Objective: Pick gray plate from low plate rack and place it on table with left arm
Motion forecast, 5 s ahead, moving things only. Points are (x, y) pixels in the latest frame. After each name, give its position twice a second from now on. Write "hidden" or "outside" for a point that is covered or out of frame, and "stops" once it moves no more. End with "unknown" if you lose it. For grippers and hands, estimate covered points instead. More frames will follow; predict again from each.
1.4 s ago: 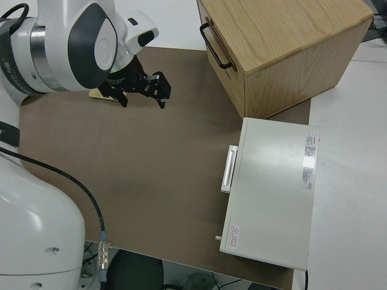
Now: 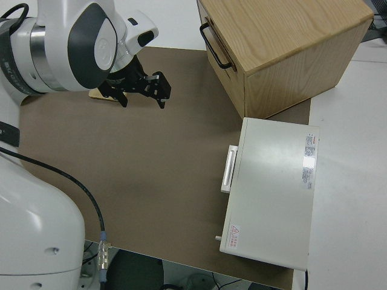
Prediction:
gray plate: hidden hidden hidden (8, 136) (10, 138) (14, 140) (19, 142) (23, 145) (26, 147) (28, 149) (28, 149)

